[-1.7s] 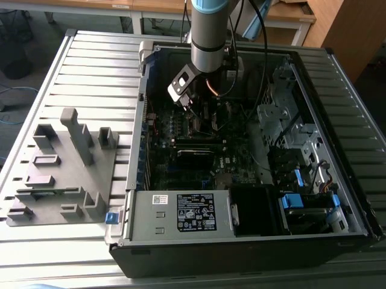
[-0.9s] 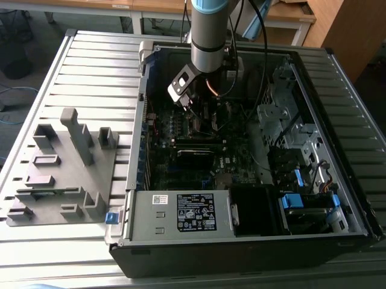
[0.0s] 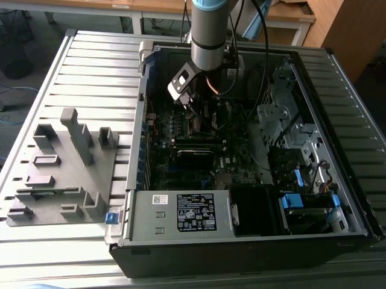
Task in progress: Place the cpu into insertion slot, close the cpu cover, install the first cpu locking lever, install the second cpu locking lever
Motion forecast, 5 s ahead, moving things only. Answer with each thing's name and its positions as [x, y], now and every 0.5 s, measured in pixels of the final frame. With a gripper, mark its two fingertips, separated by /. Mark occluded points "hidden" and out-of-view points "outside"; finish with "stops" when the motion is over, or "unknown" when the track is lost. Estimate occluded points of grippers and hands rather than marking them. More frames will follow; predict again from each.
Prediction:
gripper: [196, 132]/[195, 119] [196, 130]/[195, 116] [196, 130]/[195, 116] [196, 129]/[195, 117] [196, 127]/[196, 120] stops

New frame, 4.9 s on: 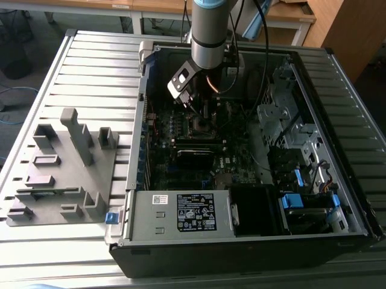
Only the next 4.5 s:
gripper: [195, 126]/[195, 126] [195, 126]/[195, 126] [195, 127]/[195, 126] [195, 127]/[195, 126] [196, 125]/[196, 125] [196, 123]/[196, 123] [196, 119]/[196, 119] [196, 116]/[196, 116] stops

